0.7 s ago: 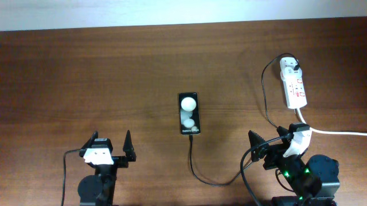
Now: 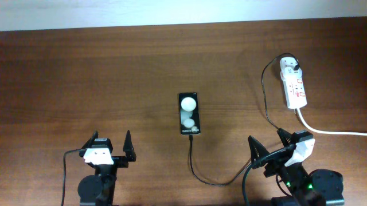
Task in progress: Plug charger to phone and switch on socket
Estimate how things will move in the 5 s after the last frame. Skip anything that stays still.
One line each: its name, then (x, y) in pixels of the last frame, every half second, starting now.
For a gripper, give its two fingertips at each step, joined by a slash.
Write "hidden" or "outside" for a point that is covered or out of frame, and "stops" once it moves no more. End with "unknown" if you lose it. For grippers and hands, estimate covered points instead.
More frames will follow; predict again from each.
robot's right gripper: (250, 137)/(278, 130) (248, 149)/(274, 145) (258, 132)/(291, 124) (255, 126)/(287, 118) (249, 127)/(278, 120) (253, 125)/(282, 121) (256, 125)/(286, 121) stops

